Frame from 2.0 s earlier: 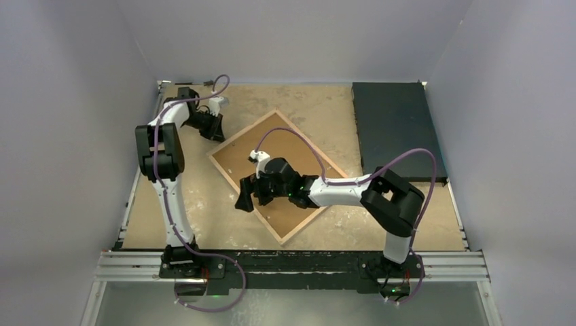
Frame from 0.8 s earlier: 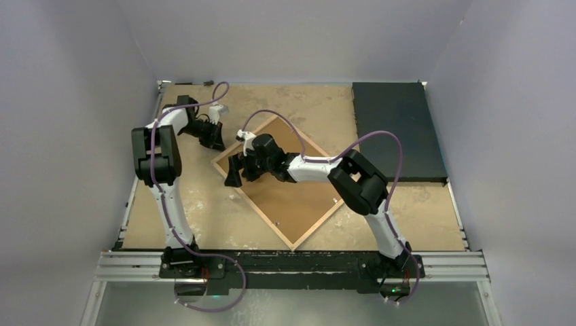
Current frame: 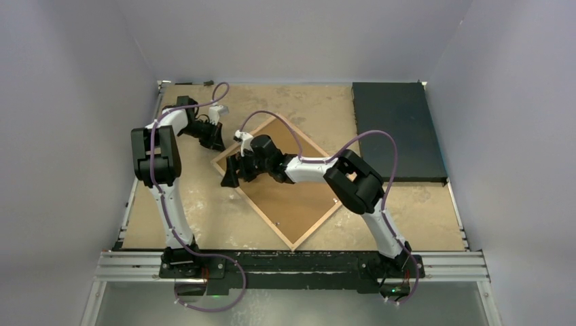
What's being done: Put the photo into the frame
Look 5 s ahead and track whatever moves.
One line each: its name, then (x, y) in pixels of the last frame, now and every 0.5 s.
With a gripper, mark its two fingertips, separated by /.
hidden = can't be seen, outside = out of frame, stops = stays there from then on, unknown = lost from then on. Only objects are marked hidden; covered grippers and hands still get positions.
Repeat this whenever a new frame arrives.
wooden picture frame with photo: (284, 176) (284, 176) (284, 176) (284, 176) (284, 176) (284, 176) (287, 177) (288, 177) (286, 177) (278, 171) (269, 160)
robot's left gripper: (226, 151)/(226, 151) (226, 151)/(226, 151) (226, 151)/(226, 151) (226, 151)/(226, 151) (223, 153)/(223, 153) (225, 149)/(226, 150) (227, 156)/(227, 156) (215, 164)/(215, 165) (226, 154)/(227, 154) (212, 160)/(213, 160) (211, 179)/(211, 179)
robot's right gripper: (222, 184)/(236, 176) (220, 188)/(234, 179) (220, 187)/(234, 179) (218, 188)/(232, 181) (247, 171)/(266, 167) (301, 213)/(321, 218) (294, 199)/(315, 204) (301, 191)/(322, 195) (315, 216)/(336, 222) (300, 200)/(323, 203) (306, 158)/(329, 160)

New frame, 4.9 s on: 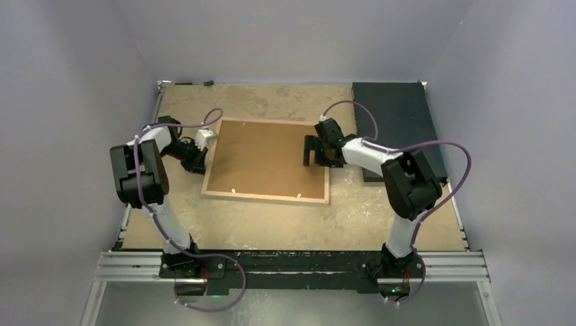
wooden picture frame with photo: (269, 160) (267, 160) (266, 165) (268, 173) (273, 173) stops
robot's left gripper: (207, 174)/(208, 174) (219, 198)/(219, 198) (207, 190)/(207, 190) (207, 189)/(208, 189) (215, 189)/(215, 189) (218, 186)/(218, 186) stops
robot's right gripper: (304, 164)/(327, 165) (309, 139)/(332, 142) (301, 150)/(325, 151) (304, 164)/(326, 166) (308, 147)/(332, 150) (231, 183)/(251, 178) (220, 191)/(236, 189) (214, 196)/(230, 193) (212, 197)/(227, 195) (211, 197)/(226, 195) (207, 198)/(223, 196)

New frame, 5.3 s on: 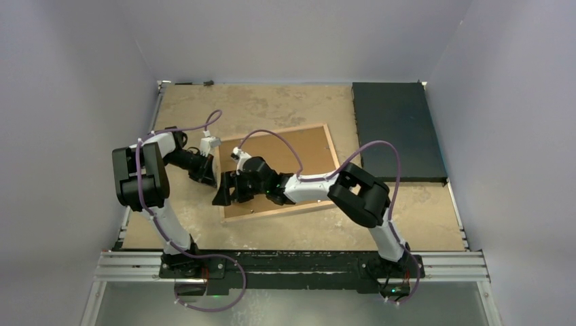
wooden picture frame with photo: (277, 172) (277, 172) (277, 172) (277, 172) (277, 172) (277, 172) (277, 171) (273, 168) (270, 165) (267, 162) (266, 160)
robot's left gripper: (217, 185)/(218, 185) (217, 185)/(218, 185) (217, 185)/(218, 185) (217, 185)/(218, 185) (217, 184)/(218, 184) (209, 171)/(213, 174) (206, 168)/(210, 171) (195, 152)/(206, 171) (203, 173)/(206, 198) (208, 175)/(206, 199) (219, 169)/(219, 173)
robot's right gripper: (213, 202)/(229, 198) (210, 201)/(226, 196) (210, 197)/(226, 193) (207, 198)/(224, 194) (207, 200)/(224, 194) (252, 215)/(261, 196) (266, 211)/(267, 206) (259, 209)/(260, 204) (244, 196)/(245, 193) (239, 191)/(241, 188) (234, 183)/(236, 180)

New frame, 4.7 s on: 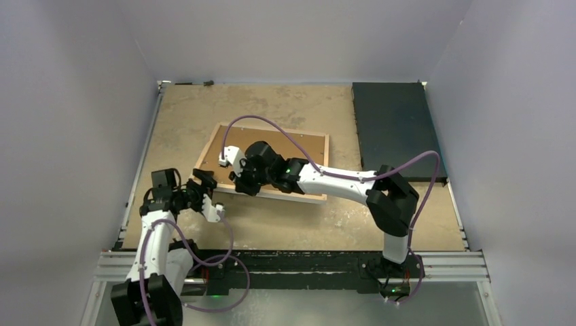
wooden picture frame with photo: (266, 161) (266, 158) (265, 158) (265, 158) (264, 156) (265, 153) (270, 142) (281, 113) (282, 114) (284, 124) (293, 132)
robot's left gripper: (214, 173)/(211, 192) (218, 166)/(217, 171) (215, 164)/(215, 169) (215, 162)/(215, 167) (214, 158)/(214, 163) (209, 136)/(214, 159) (172, 107)/(196, 129) (173, 108)/(198, 119) (186, 121)/(207, 131) (193, 129)/(211, 140) (215, 163)/(228, 172)
robot's right gripper: (236, 188)/(238, 185) (234, 181)/(239, 170) (253, 177)/(261, 157) (250, 189)/(257, 160) (254, 173)/(259, 158) (254, 168)/(256, 161) (247, 145)/(250, 138) (264, 94)/(269, 91) (265, 88)/(270, 87) (291, 81)/(295, 82) (311, 95)/(314, 96)

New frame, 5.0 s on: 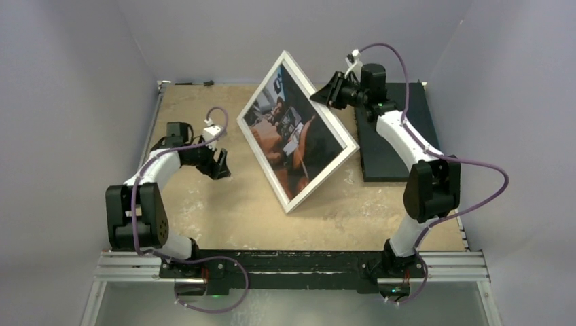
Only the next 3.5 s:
wooden picture frame with photo: (293, 132) (282, 160) (281, 174) (283, 179) stops
robot's left gripper: (217, 164)/(229, 173) (217, 167)/(229, 176) (217, 168)/(228, 176) (215, 168)/(230, 179) (198, 149)/(218, 155) (199, 163)/(222, 169) (198, 154)/(222, 158) (199, 151)/(223, 155)
robot's right gripper: (311, 98)/(314, 99) (314, 134)/(316, 136) (317, 156)/(320, 158) (315, 157)/(330, 162) (357, 132)/(381, 137) (383, 153)/(408, 163) (374, 151)/(400, 156) (374, 138)/(400, 143)

